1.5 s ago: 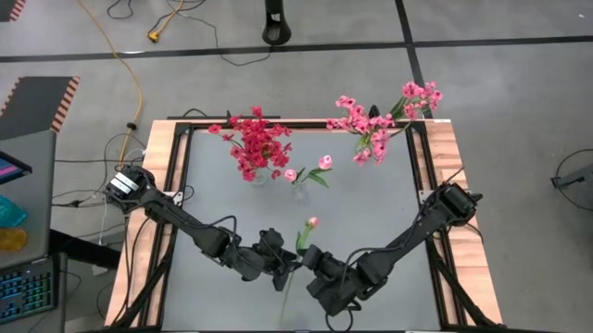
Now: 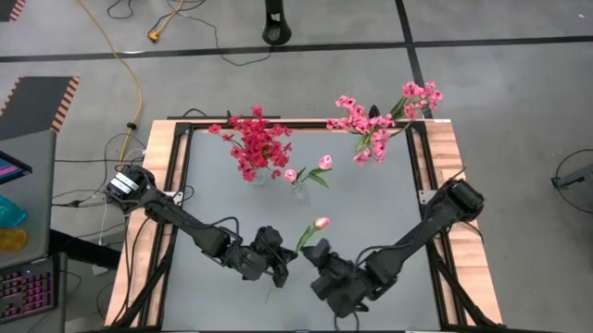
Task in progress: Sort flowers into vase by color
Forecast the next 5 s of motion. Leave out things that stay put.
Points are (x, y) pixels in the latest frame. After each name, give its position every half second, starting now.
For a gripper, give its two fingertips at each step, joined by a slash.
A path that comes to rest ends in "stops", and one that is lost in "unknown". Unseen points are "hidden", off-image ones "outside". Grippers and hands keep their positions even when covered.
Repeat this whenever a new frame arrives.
pink tulip with green stem: (299, 251) (307, 240) (314, 228) (322, 217) (322, 209) (326, 189) (328, 172) (321, 172) (314, 171) (308, 171) (308, 172)
robot's left gripper: (297, 254)/(297, 255) (300, 246)/(300, 247) (310, 238)/(310, 238) (317, 228)/(317, 228) (318, 220)/(318, 221) (321, 190)/(321, 190) (320, 172)/(320, 173) (320, 166)/(320, 167) (314, 161)/(319, 167) (305, 162)/(313, 174) (272, 167)/(280, 180)
robot's right gripper: (303, 252)/(301, 248) (353, 233)/(354, 224) (372, 217)/(376, 209) (361, 197)/(366, 190) (332, 226)/(331, 218) (345, 222)/(344, 214) (355, 212)/(354, 205) (366, 209)/(365, 201) (374, 206)/(372, 198) stops

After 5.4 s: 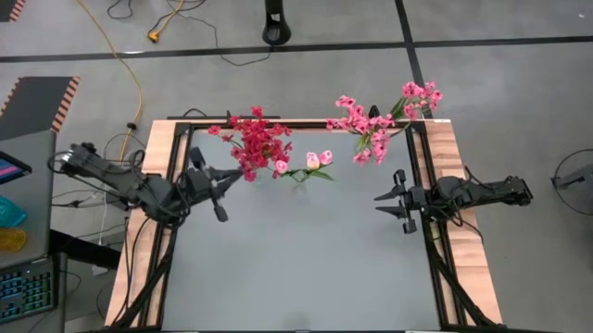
robot's left gripper: (245, 170)/(245, 171) (241, 176)/(241, 176) (238, 169)/(238, 169) (225, 170)/(225, 170) (227, 171)/(227, 171) (227, 171)/(227, 171) (233, 177)/(233, 177) (231, 175)/(231, 175) (225, 169)/(225, 169) stops
robot's right gripper: (376, 207)/(374, 199) (374, 200)/(374, 192) (373, 195)/(373, 188) stops

